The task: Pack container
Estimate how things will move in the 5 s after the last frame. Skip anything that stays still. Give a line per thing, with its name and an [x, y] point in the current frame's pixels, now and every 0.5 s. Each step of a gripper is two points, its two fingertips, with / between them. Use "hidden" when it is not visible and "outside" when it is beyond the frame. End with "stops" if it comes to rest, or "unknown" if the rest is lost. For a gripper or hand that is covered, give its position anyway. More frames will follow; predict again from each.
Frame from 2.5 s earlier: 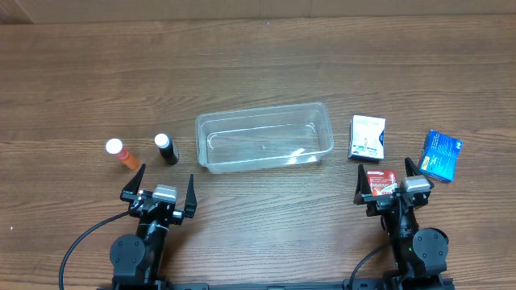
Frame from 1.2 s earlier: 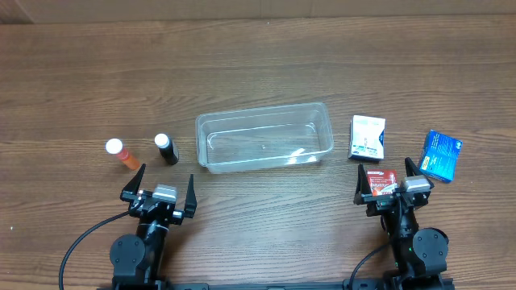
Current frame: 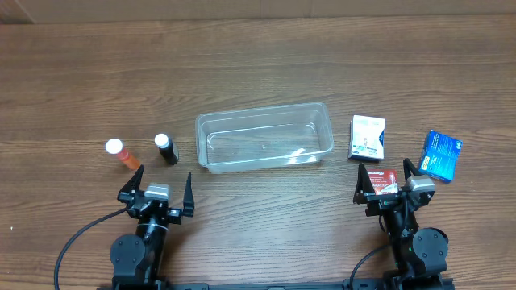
dark bottle with white cap: [166, 149] [166, 149] [166, 149] hidden [166, 149] [166, 149] [166, 149] [166, 149] [166, 149] [166, 150] [176, 112]
robot's left gripper: [143, 168]/[188, 175] [130, 163]/[178, 167] [128, 160]/[176, 162] [125, 145]/[173, 143] [144, 147]/[185, 144] [148, 147]/[187, 143] [148, 145]/[179, 139] [152, 144]/[175, 140] [156, 148]/[170, 146] [158, 148]/[168, 147] [163, 111]/[173, 110]
robot's right gripper: [362, 166]/[403, 162] [368, 155]/[411, 153] [357, 138]/[400, 139] [357, 136]/[401, 138] [358, 136]/[402, 138] [358, 137]/[402, 139] [358, 141]/[402, 143] stops

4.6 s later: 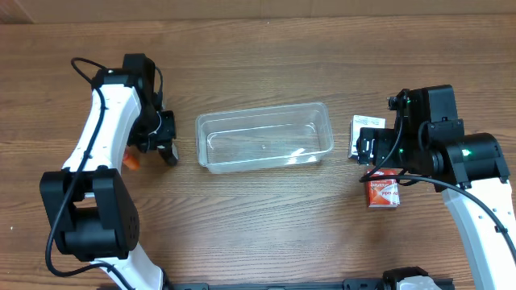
dark bottle with white cap: [166, 150] [179, 102] [217, 113] [211, 128] [210, 129] [209, 128] [207, 126] stops
robot's left gripper: [158, 148]/[168, 146] [171, 102]/[182, 101] [208, 111]/[219, 112] [207, 131]/[216, 131] [202, 126]/[212, 126] [201, 124]/[216, 123] [198, 125]/[221, 124] [161, 105]/[206, 101] [102, 158]/[152, 139] [92, 164]/[131, 141] [108, 164]/[142, 147]

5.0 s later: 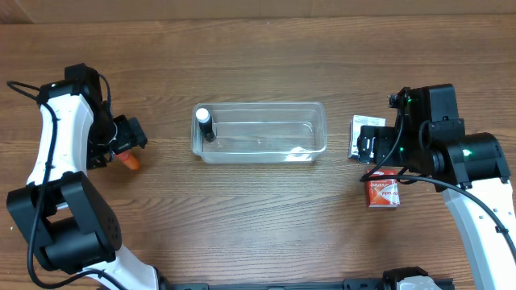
orange tube with white cap: [123, 155] [124, 155] [149, 146] [175, 138] [200, 130] [200, 134] [201, 138] stops
robot's left gripper: [108, 164]/[142, 147] [119, 158]/[131, 152] [122, 161]/[130, 157] [155, 113]/[165, 112] [193, 130]/[203, 130] [199, 144]/[208, 144] [199, 147]/[210, 146] [194, 147]/[217, 146] [176, 110]/[219, 109] [130, 89]/[182, 82] [85, 98]/[135, 80]
robot's right gripper: [359, 143]/[404, 145] [359, 143]/[404, 145] [359, 143]/[404, 145] [359, 143]/[404, 145] [359, 143]/[404, 145] [359, 143]/[404, 145] [359, 143]/[404, 145] [360, 143]/[404, 145] [359, 145]/[404, 147] [356, 90]/[401, 95] [364, 109]/[402, 117]

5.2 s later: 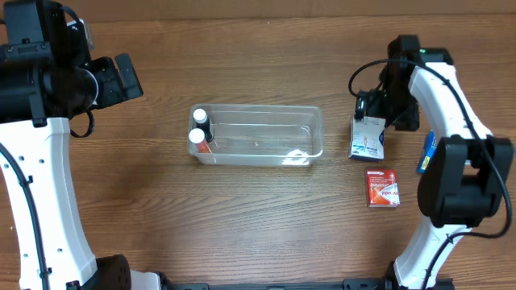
white and navy box: [367, 138] [367, 140] [369, 142] [373, 144] [373, 144] [372, 145] [373, 144] [339, 121] [311, 114] [302, 126] [295, 136]
robot's right gripper: [358, 122]/[395, 129] [351, 142]/[386, 148] [351, 143]/[386, 149] [357, 130]/[393, 136] [353, 141]/[389, 147] [356, 143]/[385, 148] [359, 145]/[384, 150] [337, 102]/[367, 103] [283, 123]/[312, 122] [283, 132]/[313, 132] [284, 134]/[317, 133]

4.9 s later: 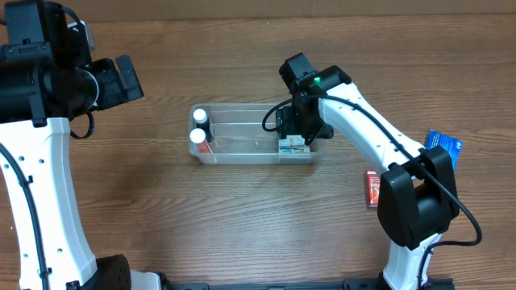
blue box: [440, 155] [440, 155] [440, 155] [440, 155] [440, 155] [439, 157] [431, 136] [324, 107] [269, 124] [257, 135] [262, 137]
robot's right gripper: [284, 135]/[315, 134] [334, 69]/[378, 81] [431, 121]/[465, 146] [433, 137]/[467, 158] [423, 148]/[456, 168] [422, 154]/[447, 169] [417, 135]/[441, 150] [300, 101]/[331, 99] [240, 136]/[269, 132] [241, 141]/[268, 138] [251, 135]/[278, 133]

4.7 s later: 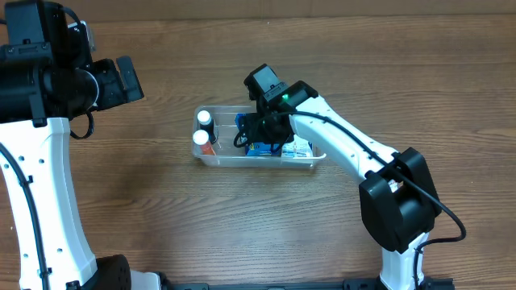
red and white box: hidden hidden [382, 188] [382, 188] [382, 188] [382, 188] [382, 188] [382, 188] [383, 188] [384, 178] [386, 154]
robot's right gripper: [244, 140]/[271, 137] [248, 134]/[283, 132] [255, 135]/[292, 132] [382, 95]/[427, 115] [370, 152]/[406, 175] [377, 173]/[414, 188] [369, 180]/[406, 191] [363, 189]/[400, 197] [362, 194]/[398, 202] [368, 192]/[393, 197] [367, 162]/[393, 168]

